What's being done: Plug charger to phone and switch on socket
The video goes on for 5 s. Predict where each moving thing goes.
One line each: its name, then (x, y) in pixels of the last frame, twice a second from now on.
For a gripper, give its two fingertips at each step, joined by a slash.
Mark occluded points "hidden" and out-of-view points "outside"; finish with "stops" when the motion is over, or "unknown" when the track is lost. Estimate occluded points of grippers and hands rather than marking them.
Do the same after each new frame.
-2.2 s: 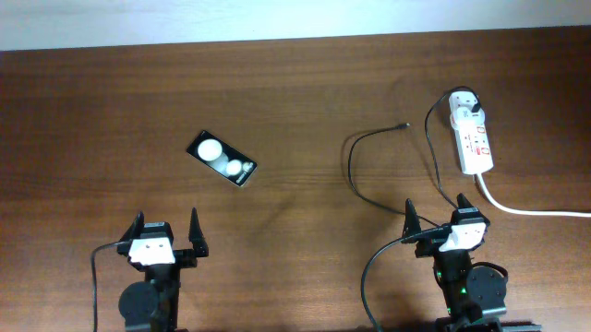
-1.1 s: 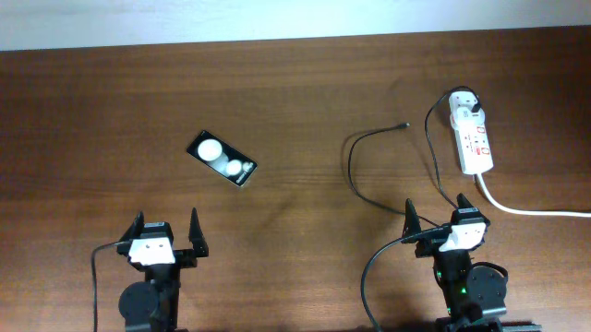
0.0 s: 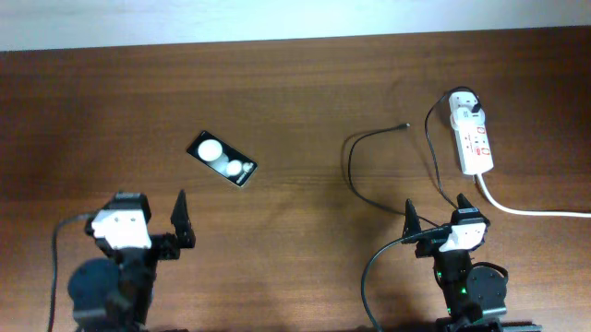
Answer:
black smartphone: (222, 159) (222, 159) (222, 159) (222, 159) (222, 159) (222, 159) (222, 159) (217, 155) (179, 185) (154, 234) (210, 223)
robot's left gripper: (122, 200)/(179, 197) (161, 185)/(204, 170) (175, 128)/(210, 98) (205, 161)/(237, 138) (212, 172)/(240, 146) (215, 169)/(237, 150) (206, 166)/(241, 150) (209, 165)/(236, 153) (163, 154)/(199, 135) (128, 292)/(162, 268) (251, 210)/(268, 188)

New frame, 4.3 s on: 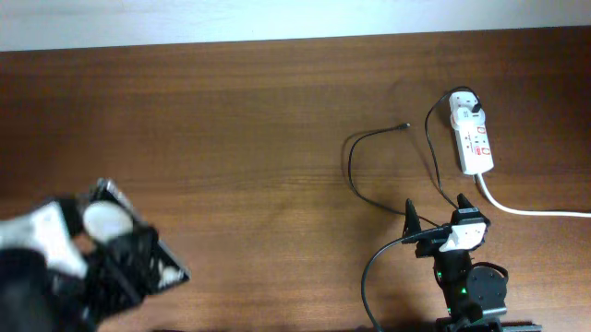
black smartphone: (132, 238) (188, 227) (244, 217) (288, 207) (289, 202) (288, 196) (289, 191) (292, 198) (330, 199) (320, 200) (286, 205)
robot's left gripper: (112, 241)/(155, 220) (213, 229)/(236, 210) (283, 220)/(290, 191) (284, 221)/(290, 190) (285, 216)/(291, 187) (283, 207)/(290, 180) (283, 202)/(289, 174) (283, 205)/(291, 170) (218, 231)/(246, 218) (214, 257)/(224, 225) (234, 253)/(227, 214)
robot's right gripper: (410, 201)/(458, 196) (410, 201)/(458, 196) (410, 201)/(458, 196) (410, 201)/(458, 196) (359, 253)/(368, 236) (351, 220)/(379, 210) (285, 199)/(316, 190) (295, 201)/(296, 201) (352, 210)/(353, 210) (304, 211)/(304, 211) (276, 211)/(276, 211)

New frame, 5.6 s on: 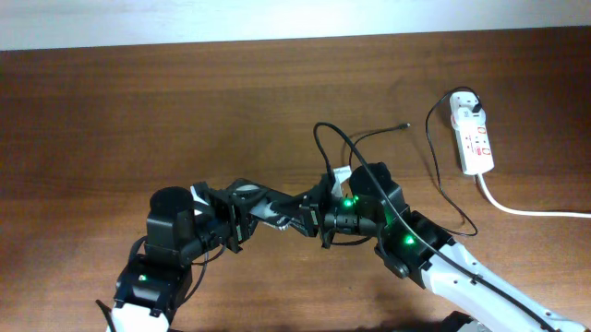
black smartphone: (261, 205) (263, 205) (267, 205) (272, 202) (276, 203) (287, 186) (294, 170) (294, 169) (294, 172) (289, 169) (296, 162)
black charger cable: (420, 172) (420, 172) (421, 174) (422, 178) (424, 183) (421, 200) (416, 212) (414, 210) stops
robot's left gripper: (265, 200)/(263, 191) (251, 190)/(251, 189) (278, 199)/(278, 199) (278, 197)/(278, 197) (278, 198)/(278, 198) (303, 160)/(303, 160) (302, 165)/(302, 165) (301, 164)/(301, 164) (301, 166)/(301, 166) (299, 165)/(299, 165) (306, 175)/(306, 175)
robot's right gripper: (273, 209)/(273, 210) (289, 203)/(302, 226) (401, 151)/(425, 177) (379, 123)/(383, 126) (342, 167)/(342, 167) (358, 244)/(358, 244) (336, 238)/(336, 238) (326, 235)/(326, 235) (327, 238)/(327, 238) (321, 232)/(321, 232) (326, 243)/(343, 230)

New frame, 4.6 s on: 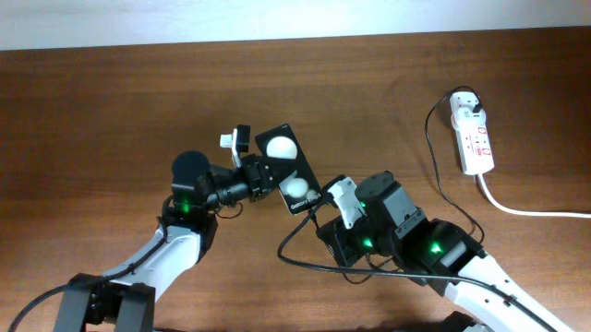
black smartphone: (288, 169) (298, 160) (305, 158) (306, 163) stops
robot's left gripper: (298, 165)/(298, 165) (305, 175)/(305, 175) (299, 151)/(299, 151) (312, 160)/(312, 160) (300, 159)/(319, 152) (284, 158)/(315, 149) (184, 174)/(225, 158) (128, 247)/(182, 228) (121, 275)/(177, 256) (107, 310)/(165, 292) (107, 310)/(165, 292)
robot's right gripper: (320, 231)/(320, 231) (344, 260)/(363, 243) (365, 300)/(398, 267) (365, 300)/(398, 267) (365, 300)/(398, 267) (365, 300)/(398, 267) (365, 300)/(398, 267) (365, 300)/(398, 267) (359, 289)/(391, 254) (373, 239)/(373, 239) (435, 181)/(435, 181)

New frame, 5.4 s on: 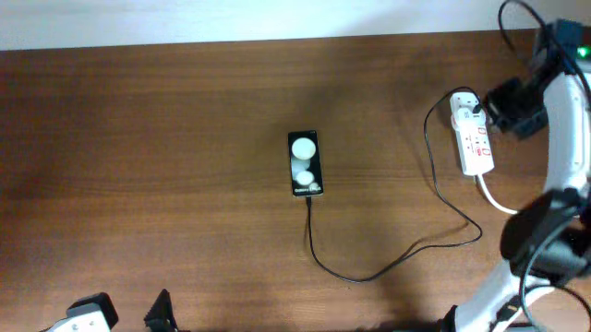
robot's left gripper: (108, 310)/(165, 292) (108, 310)/(165, 292) (108, 310)/(165, 292) (108, 310)/(165, 292) (108, 310)/(165, 292) (108, 310)/(165, 292) outside/(158, 321) outside/(157, 320) (121, 228)/(170, 214) (142, 219)/(185, 206) (142, 219)/(185, 206)
robot's right gripper: (491, 126)/(491, 126) (497, 128)/(497, 128) (482, 125)/(482, 126) (481, 126)/(481, 126) (477, 127)/(477, 127) (474, 135)/(474, 135) (518, 88)/(518, 88) (540, 133)/(540, 133) outside outside outside

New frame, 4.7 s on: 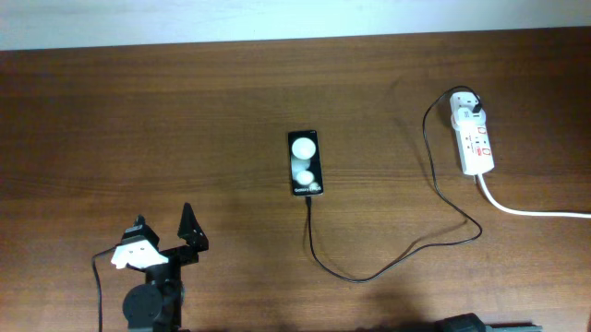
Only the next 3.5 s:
robot's left gripper: (142, 219)/(185, 206) (145, 215)/(194, 209) (148, 213)/(198, 211) stops
robot's right gripper: outside outside outside (433, 190)/(459, 204) (432, 192)/(458, 207) (425, 198)/(472, 199) stops

